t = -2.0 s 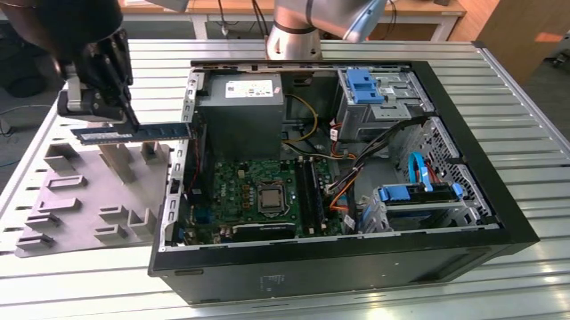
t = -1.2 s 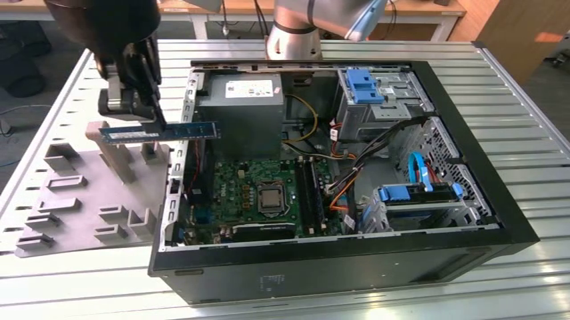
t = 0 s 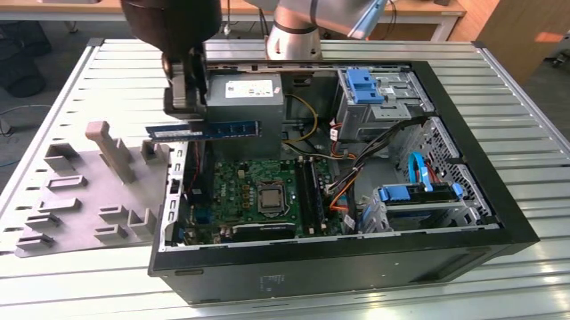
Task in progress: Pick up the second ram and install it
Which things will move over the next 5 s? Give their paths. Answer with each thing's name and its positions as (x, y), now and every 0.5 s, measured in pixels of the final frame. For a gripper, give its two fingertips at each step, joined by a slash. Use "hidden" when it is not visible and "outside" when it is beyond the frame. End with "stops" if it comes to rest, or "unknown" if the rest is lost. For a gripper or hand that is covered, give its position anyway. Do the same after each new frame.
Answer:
blue RAM stick: (203, 131) (220, 131) (236, 131) (247, 131) (258, 131) (269, 131) (278, 132) (279, 136) (280, 140) (280, 144) (280, 148)
gripper: (203, 133)/(203, 133) (220, 131)/(220, 132) (237, 130)/(237, 131) (254, 129)/(254, 130) (267, 128)/(267, 129) (274, 127)/(274, 128) (278, 130)/(279, 131) (280, 135)/(280, 136) (280, 139)/(280, 140) (280, 144)/(280, 144) (280, 147)/(280, 148)

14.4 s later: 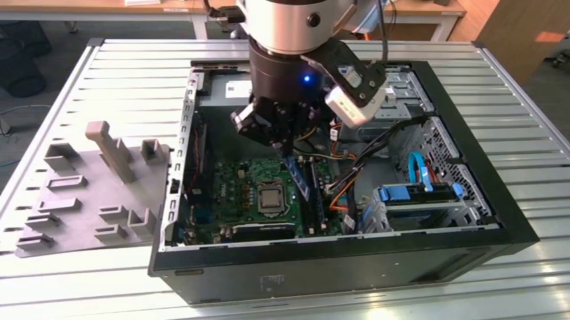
blue RAM stick: (288, 158) (288, 159) (288, 159) (288, 160) (288, 161) (289, 163) (292, 165) (296, 167) (300, 169) (306, 171) (311, 172)
gripper: (288, 154)/(287, 154) (289, 154)/(288, 155) (289, 155)/(288, 155) (290, 156)/(289, 156) (290, 157)/(289, 157) (291, 159)/(290, 159) (294, 160)/(293, 160) (298, 162)/(297, 162) (302, 163)/(301, 163) (308, 164)/(307, 164) (313, 165)/(312, 165)

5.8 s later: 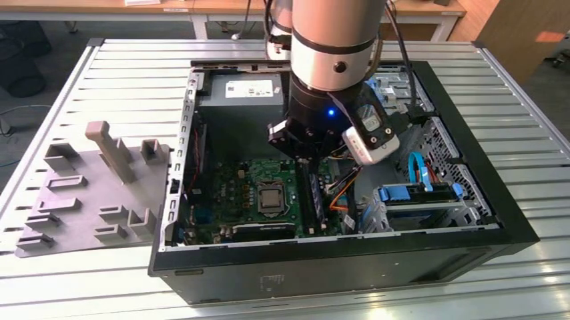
blue RAM stick: (313, 177) (313, 179) (312, 182) (312, 184) (311, 185) stops
gripper: (316, 169)/(315, 169) (316, 172)/(315, 173) (316, 176)/(315, 176) (315, 178)/(314, 178) stops

